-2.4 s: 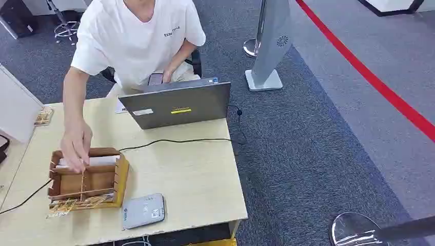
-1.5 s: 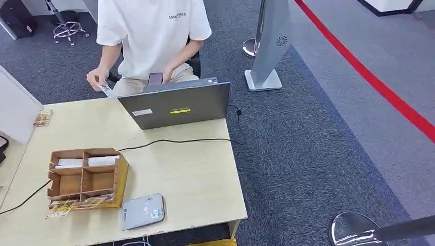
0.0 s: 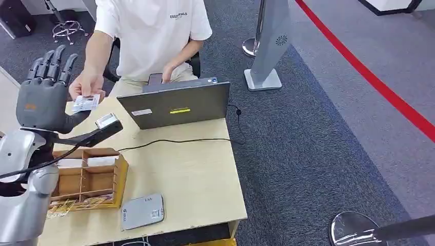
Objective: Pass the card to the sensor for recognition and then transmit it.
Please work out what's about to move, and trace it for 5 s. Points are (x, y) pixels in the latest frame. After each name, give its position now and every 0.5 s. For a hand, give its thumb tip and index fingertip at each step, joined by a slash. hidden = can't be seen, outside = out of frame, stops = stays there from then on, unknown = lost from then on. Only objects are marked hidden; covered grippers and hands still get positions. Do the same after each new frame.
white ID card: (86, 103) (83, 106) (82, 98) (90, 103) (121, 130) (152, 157) (154, 174) (151, 188) (154, 199) (146, 203) (141, 207)
robot hand: (89, 111)/(75, 55) (84, 110)/(81, 67) (83, 100)/(84, 90) (91, 104)/(91, 97) (120, 133)/(121, 123) (148, 161)/(152, 150) (152, 178)/(157, 167) (151, 191)/(156, 181) (154, 203)/(159, 194) (149, 207)/(154, 197) (143, 210)/(147, 201)
human hand on the left: (86, 95)/(95, 100) (82, 102)/(92, 106) (83, 81)/(88, 86) (86, 23)/(84, 26) outside outside outside outside outside outside outside
human hand on the right: (164, 82)/(161, 84) (163, 82)/(161, 84) (164, 82)/(161, 84) (165, 80)/(162, 83) (170, 73)/(169, 76) (174, 65)/(175, 70) (174, 63)/(176, 68) stops

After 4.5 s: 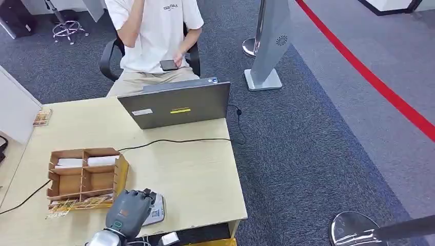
white ID card: (146, 203) (141, 207) (141, 206) (132, 188) (111, 145) (87, 107) (53, 93) (54, 90) (107, 109) (113, 107) (113, 107)
robot hand: (149, 207)/(154, 197) (143, 210)/(147, 201) (143, 210)/(146, 200) (134, 192)/(136, 183) (111, 149)/(112, 141) (86, 112)/(85, 104) (52, 99)/(50, 89) (50, 99)/(39, 69) (71, 113)/(59, 65) (125, 141)/(126, 97) (124, 178)/(121, 135)
human hand on the left: outside outside outside (153, 60)/(159, 59) (136, 65)/(140, 67) (111, 71)/(115, 76) (57, 83)/(62, 90) (46, 88)/(56, 94) (111, 98)/(107, 105) (126, 78)/(126, 86) (136, 71)/(138, 76)
human hand on the right: (174, 62)/(177, 67) (174, 60)/(177, 67) (170, 58)/(177, 68) (170, 60)/(177, 69) (177, 66)/(178, 72) (183, 72)/(179, 75) (183, 73)/(180, 75) (184, 71)/(180, 74) (177, 71)/(174, 74) (164, 66)/(164, 73) (163, 63)/(166, 73)

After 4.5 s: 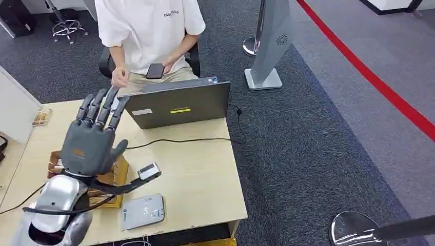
robot hand: (125, 141)/(126, 97) (124, 178)/(121, 135) (122, 216)/(115, 172) (116, 237)/(106, 194) (103, 237)/(92, 194) (90, 236)/(77, 194) (86, 231)/(71, 191) (96, 221)/(81, 181) (100, 216)/(86, 175) (96, 213)/(80, 174) (88, 211)/(71, 173)
human hand on the left: (126, 78)/(126, 86) (136, 71)/(138, 76) (146, 64)/(150, 66) (151, 61)/(155, 63) (147, 66)/(150, 70) (143, 72)/(144, 77) (141, 71)/(142, 77) (148, 60)/(153, 63) (152, 56)/(159, 58) (149, 67)/(152, 71) (144, 86)/(141, 92)
human hand on the right: (164, 66)/(164, 73) (163, 63)/(166, 73) (161, 61)/(167, 72) (161, 59)/(167, 71) (161, 59)/(168, 71) (162, 59)/(168, 70) (162, 58)/(168, 70) (161, 57)/(167, 70) (160, 57)/(167, 70) (162, 59)/(168, 71) (165, 62)/(169, 73)

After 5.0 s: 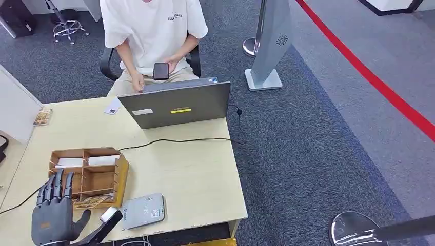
yellow printed card: (92, 201) (92, 201) (92, 201) (92, 201) (87, 193) (76, 171) (64, 149) (37, 95) (10, 41) (43, 71) (76, 100)
robot hand: (88, 211)/(71, 173) (91, 211)/(76, 173) (95, 211)/(81, 173) (94, 208)/(87, 185) (89, 195)/(88, 187) (81, 173)/(80, 165) (72, 150)/(71, 143) (38, 100)/(36, 91) (4, 49)/(1, 39) (6, 59)/(1, 39) (7, 68)/(0, 39)
human hand on the left: (144, 86)/(141, 92) (130, 90)/(125, 94) (115, 95)/(109, 97) (109, 97)/(103, 98) (110, 97)/(103, 98) (110, 97)/(103, 98) (111, 97)/(104, 98) (63, 78)/(52, 66) (16, 60)/(0, 34) (46, 80)/(36, 70) (77, 99)/(71, 106)

